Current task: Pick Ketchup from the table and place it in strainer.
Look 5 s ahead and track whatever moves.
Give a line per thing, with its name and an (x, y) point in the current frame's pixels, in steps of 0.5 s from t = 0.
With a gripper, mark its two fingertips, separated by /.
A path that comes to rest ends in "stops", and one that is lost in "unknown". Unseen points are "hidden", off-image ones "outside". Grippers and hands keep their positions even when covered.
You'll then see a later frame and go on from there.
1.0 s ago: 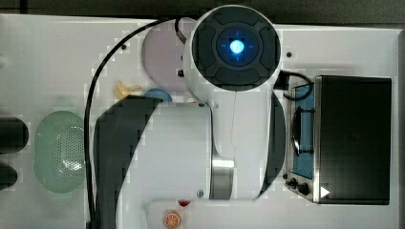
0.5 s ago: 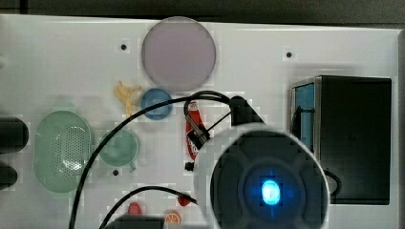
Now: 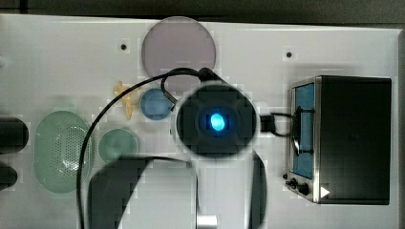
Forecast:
red ketchup bottle: hidden hidden hidden hidden hidden hidden hidden (104, 114) (71, 142) (63, 148) (70, 152)
gripper: (221, 143)/(189, 117) (213, 141)/(184, 131) (211, 133)/(183, 133) (209, 132)/(183, 135) (209, 137)/(186, 140) (206, 140)/(188, 143) (203, 123)/(180, 128) (134, 115)/(106, 118) (74, 151)/(49, 154) (68, 158)/(45, 160) (76, 160)/(45, 162)

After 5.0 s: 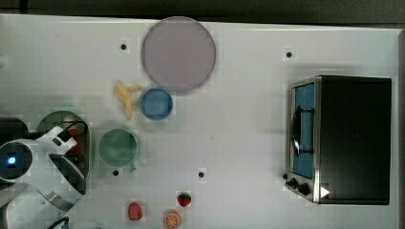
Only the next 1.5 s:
gripper: (76, 160)/(45, 162) (77, 150)/(43, 149) (116, 129)/(79, 113) (217, 121)/(189, 90)

